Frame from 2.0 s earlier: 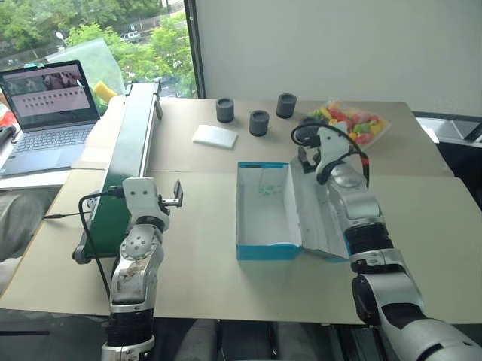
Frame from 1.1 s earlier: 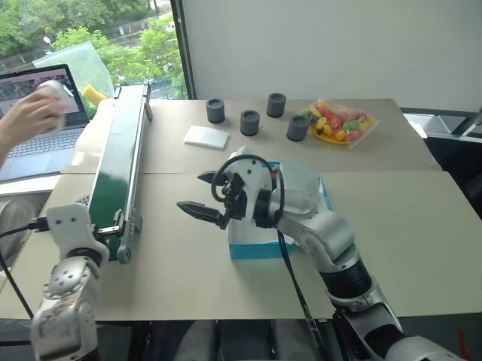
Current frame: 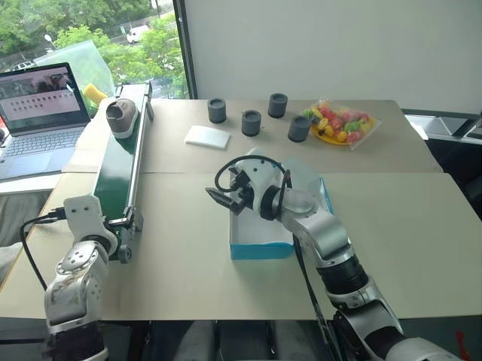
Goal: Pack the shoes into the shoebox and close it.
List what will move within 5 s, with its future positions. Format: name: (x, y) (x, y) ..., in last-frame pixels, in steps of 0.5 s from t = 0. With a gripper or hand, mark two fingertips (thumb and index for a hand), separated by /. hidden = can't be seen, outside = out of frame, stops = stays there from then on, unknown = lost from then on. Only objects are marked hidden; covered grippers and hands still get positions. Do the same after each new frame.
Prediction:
grey sneaker with white sole: (122, 118) (117, 138) (108, 165) (102, 189) (113, 177) (177, 143) (219, 151) (230, 147) (227, 149) (276, 162) (269, 207)
left gripper: (85, 208)/(130, 207) (74, 191)/(117, 190) (76, 198)/(120, 196) (81, 202)/(121, 204) (95, 188)/(128, 192) (158, 164)/(188, 168) (198, 170)/(226, 179) (208, 169)/(236, 181) (197, 174)/(234, 185) (202, 200)/(230, 220) (200, 206)/(226, 232)
right gripper: (205, 190)/(209, 188) (206, 189)/(209, 187) (206, 188)/(209, 187) (207, 186)/(210, 184) (209, 175)/(217, 174) (210, 153)/(231, 153) (214, 151)/(226, 153) (215, 153)/(227, 153) (213, 156)/(224, 156) (263, 167)/(270, 165) (258, 211)/(264, 208)

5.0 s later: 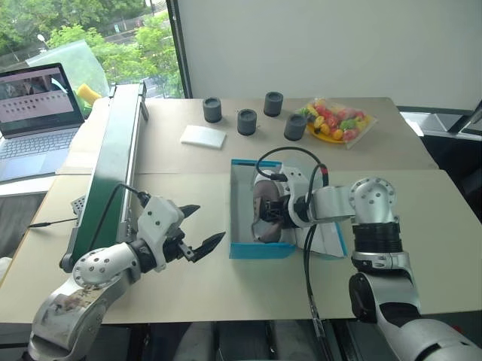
grey sneaker with white sole: (269, 207) (261, 209) (255, 211) (259, 211) stops
grey sneaker with white sole: hidden hidden hidden (84, 85) (108, 85) (121, 101) (117, 120) (113, 142) (107, 169) (98, 192) (97, 184)
left gripper: (200, 206)/(226, 232) (204, 205)/(230, 232) (195, 193)/(223, 215) (118, 188)/(159, 193) (80, 186)/(126, 185) (84, 190)/(127, 188) (84, 193)/(128, 191) (84, 199)/(127, 199) (77, 205)/(120, 205) (83, 214)/(118, 214) (84, 208)/(116, 211)
right gripper: (258, 211)/(264, 208) (249, 211)/(255, 206) (242, 183)/(247, 179) (225, 179)/(229, 176) (218, 190)/(223, 186) (212, 210)/(218, 202) (207, 223)/(224, 196) (208, 223)/(224, 196) (207, 221)/(224, 193) (207, 218)/(224, 191) (206, 217)/(224, 190)
human hand: outside outside outside (78, 80)/(93, 80) (71, 85)/(86, 87) (6, 113)/(17, 114) outside outside outside outside outside

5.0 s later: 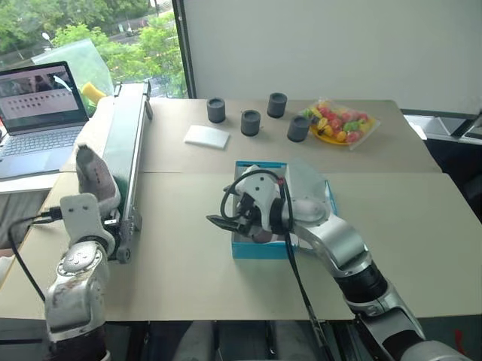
blue shoebox with hinged lid: (278, 209) (278, 209) (278, 209) (278, 209) (278, 209) (277, 209) (275, 210) (272, 210) (264, 209) (257, 208) (252, 206)
grey sneaker with white sole: (261, 211) (261, 211) (261, 211) (261, 211) (261, 211) (260, 211) (260, 212) (259, 213) (255, 214) (252, 215) (249, 214)
grey sneaker with white sole: (97, 184) (168, 144) (190, 150) (212, 157) (217, 156) (226, 166) (236, 191) (246, 211) (242, 215) (238, 219) (237, 219)
left gripper: (84, 208)/(116, 211) (148, 185)/(178, 187) (172, 189)/(200, 193) (196, 194)/(222, 200) (199, 194)/(229, 201) (193, 195)/(223, 207) (182, 200)/(210, 217) (173, 202)/(200, 223) stops
right gripper: (206, 217)/(224, 190) (193, 156)/(206, 159) (202, 156)/(215, 158) (211, 155)/(223, 158) (215, 153)/(226, 156) (222, 163)/(231, 165) (230, 188)/(238, 188) (238, 212)/(244, 208) (232, 218)/(239, 212) (226, 224)/(233, 215) (221, 219)/(230, 199)

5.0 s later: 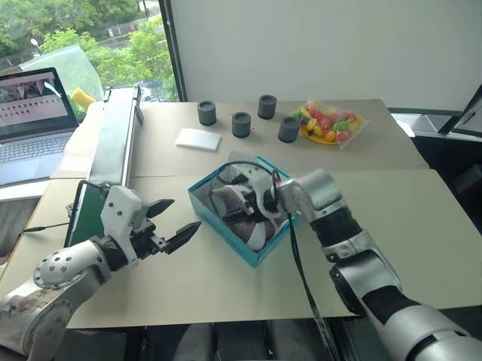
blue shoebox with hinged lid: (252, 206) (251, 205) (255, 205) (252, 205) (247, 202) (212, 205) (211, 205) (206, 203) (201, 198) (195, 193) (198, 192)
grey sneaker with white sole: (249, 214) (249, 214) (254, 214) (249, 214) (247, 210) (200, 212) (199, 212) (196, 210) (198, 205) (199, 200) (203, 198)
grey sneaker with white sole: (237, 219) (234, 218) (240, 219) (235, 218) (234, 214) (184, 215) (183, 215) (182, 213) (184, 209) (187, 205) (190, 203)
left gripper: (175, 200)/(201, 221) (179, 196)/(204, 218) (182, 197)/(206, 219) (188, 198)/(210, 220) (186, 193)/(209, 217) (184, 189)/(208, 213) (184, 188)/(208, 211) (183, 186)/(207, 208) (178, 186)/(203, 208) (173, 186)/(199, 208) (170, 189)/(197, 210)
right gripper: (221, 219)/(230, 199) (225, 197)/(230, 192) (273, 151)/(277, 149) (310, 237)/(314, 232) (280, 214)/(284, 211) (243, 212)/(247, 210) (261, 236)/(265, 233) (253, 237)/(257, 235) (237, 197)/(240, 195) (220, 157)/(224, 156) (221, 177)/(224, 174)

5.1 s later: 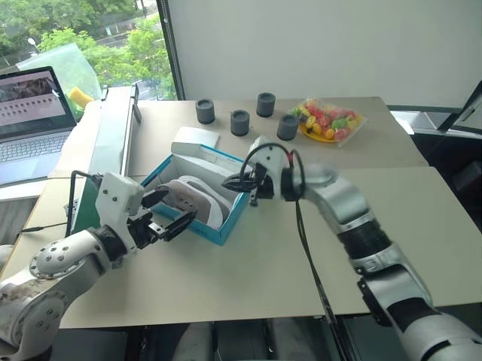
blue shoebox with hinged lid: (199, 192) (199, 192) (204, 190) (215, 184) (236, 198) (263, 202) (263, 204) (262, 204) (259, 202) (254, 192) (247, 184)
grey sneaker with white sole: (203, 198) (203, 198) (207, 195) (213, 190) (231, 204) (252, 205) (248, 206) (247, 206) (246, 205) (246, 199) (246, 194)
grey sneaker with white sole: (191, 203) (191, 203) (194, 200) (201, 194) (218, 207) (237, 200) (233, 202) (233, 203) (231, 202) (230, 199) (230, 196)
left gripper: (169, 190)/(197, 211) (178, 196)/(206, 214) (177, 199)/(207, 215) (176, 197)/(206, 213) (180, 197)/(208, 214) (182, 198)/(210, 215) (185, 196)/(212, 214) (187, 195)/(213, 213) stops
right gripper: (221, 184)/(225, 180) (231, 199)/(236, 195) (217, 205)/(224, 196) (231, 208)/(243, 182) (243, 224)/(260, 200) (240, 229)/(254, 215) (246, 237)/(252, 224) (267, 236)/(273, 234) (278, 250)/(283, 258) (280, 208)/(287, 207) (275, 170)/(282, 162)

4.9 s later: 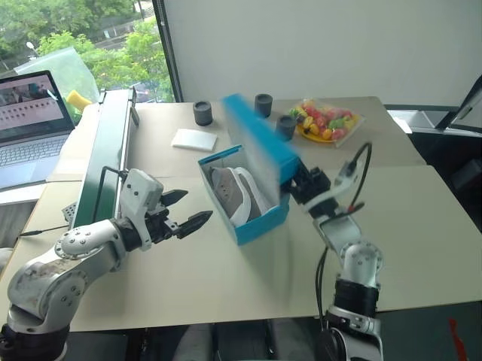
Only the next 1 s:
blue shoebox with hinged lid: (249, 183) (240, 193) (240, 193)
right gripper: (282, 171)/(290, 162) (229, 162)/(233, 159) (215, 182)/(220, 179)

